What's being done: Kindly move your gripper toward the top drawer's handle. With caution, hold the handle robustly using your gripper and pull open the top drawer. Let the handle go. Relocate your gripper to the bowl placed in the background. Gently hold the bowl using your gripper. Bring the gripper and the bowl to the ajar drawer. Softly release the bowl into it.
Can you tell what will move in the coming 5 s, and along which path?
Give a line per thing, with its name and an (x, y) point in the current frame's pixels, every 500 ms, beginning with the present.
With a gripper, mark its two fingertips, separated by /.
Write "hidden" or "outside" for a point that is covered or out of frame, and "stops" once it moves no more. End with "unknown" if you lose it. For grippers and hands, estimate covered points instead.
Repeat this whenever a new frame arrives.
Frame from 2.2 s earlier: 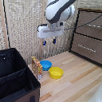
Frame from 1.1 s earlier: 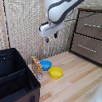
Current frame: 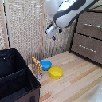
brown fabric drawer with braided handle: (91, 25) (91, 25) (91, 25) (91, 25) (91, 25) (91, 25) (91, 25) (91, 25) (90, 26) (88, 28) (86, 29)
gripper: (60, 33)/(55, 39) (63, 32)/(58, 39) (65, 31)/(61, 39) (68, 30)/(65, 39) (76, 27)/(74, 36) (87, 23)/(84, 32) (96, 20)/(93, 29) (96, 23)/(94, 30) (94, 25)/(94, 27) (89, 27)/(88, 29) (82, 30)/(82, 32)

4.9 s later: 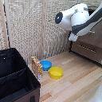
gripper: (83, 29)/(82, 31) (82, 30)/(80, 36) (75, 28)/(73, 38) (74, 34)/(71, 43) (76, 34)/(72, 43) (79, 35)/(73, 43) (76, 41)/(69, 47) (67, 44)/(60, 50) (60, 49)/(54, 53) (59, 52)/(51, 55) (59, 55)/(51, 57)

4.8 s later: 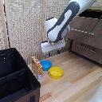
blue bowl: (46, 65) (46, 65) (46, 65) (46, 65) (46, 63) (46, 57) (46, 52) (47, 44) (49, 31) (53, 18) (60, 7)
gripper: (59, 53)/(51, 56) (58, 58)/(49, 60) (55, 62)/(47, 63) (55, 64)/(47, 65) (53, 64)/(48, 65) (49, 63)/(49, 63) (51, 56)/(51, 56) (53, 44)/(53, 44) (56, 32)/(56, 32) (60, 18)/(60, 18) (67, 6)/(67, 6)

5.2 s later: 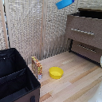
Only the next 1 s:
blue bowl: (64, 3) (74, 0) (87, 1)
gripper: (72, 2)/(72, 2) outside outside

